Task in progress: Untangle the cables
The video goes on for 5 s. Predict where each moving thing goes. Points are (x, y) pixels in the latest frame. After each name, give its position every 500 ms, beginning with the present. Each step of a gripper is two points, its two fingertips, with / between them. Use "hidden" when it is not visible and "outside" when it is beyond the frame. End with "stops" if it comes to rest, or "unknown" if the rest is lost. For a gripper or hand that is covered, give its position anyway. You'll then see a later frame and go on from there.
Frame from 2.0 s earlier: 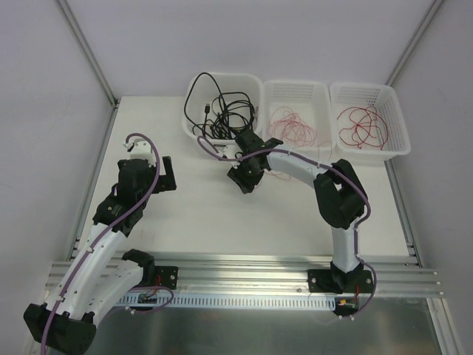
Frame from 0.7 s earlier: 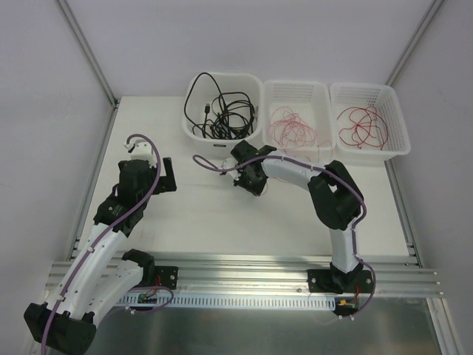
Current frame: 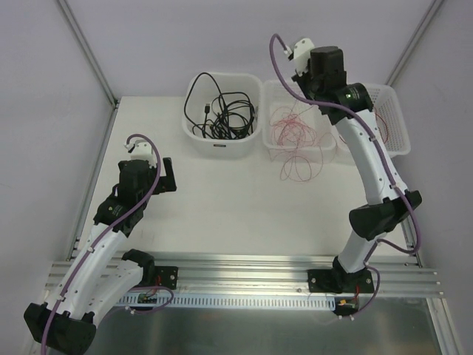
thin pink cable: (296, 138) (296, 140) (295, 141) (295, 141) (295, 141) (295, 141) (294, 141) (294, 139) (296, 127) (294, 132) (293, 135)
robot's right gripper: (313, 88)/(313, 88) (297, 118)/(310, 112) (300, 122)/(327, 116) (299, 176)/(323, 174) (297, 169)/(318, 171) (302, 167)/(313, 170) (305, 171)/(308, 172) (310, 160)/(310, 160) (323, 77)/(323, 77) (308, 92)/(310, 92) (299, 108)/(315, 111)

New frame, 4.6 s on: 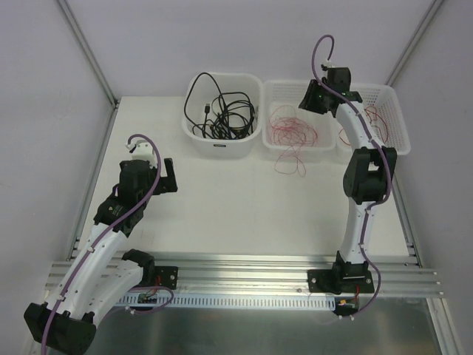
robot's right gripper: (301, 106)/(307, 108) (302, 113)/(320, 115) (290, 163)/(306, 163) (292, 161)/(295, 161) (297, 133)/(297, 133) (306, 84)/(306, 84) (298, 100)/(299, 100) (298, 102)/(317, 103) (316, 139)/(336, 141) (321, 158)/(335, 162) (323, 158)/(325, 159)

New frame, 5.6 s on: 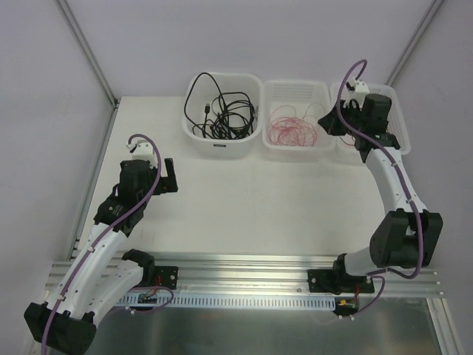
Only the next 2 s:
robot's left gripper: (146, 176)/(174, 175) (146, 176)/(174, 175) (145, 175)/(173, 174) (109, 169)/(142, 167) (84, 196)/(118, 193)
robot's right gripper: (320, 121)/(320, 121) (303, 115)/(304, 115) (302, 115)/(323, 116) (364, 132)/(400, 136) (379, 211)/(419, 217)

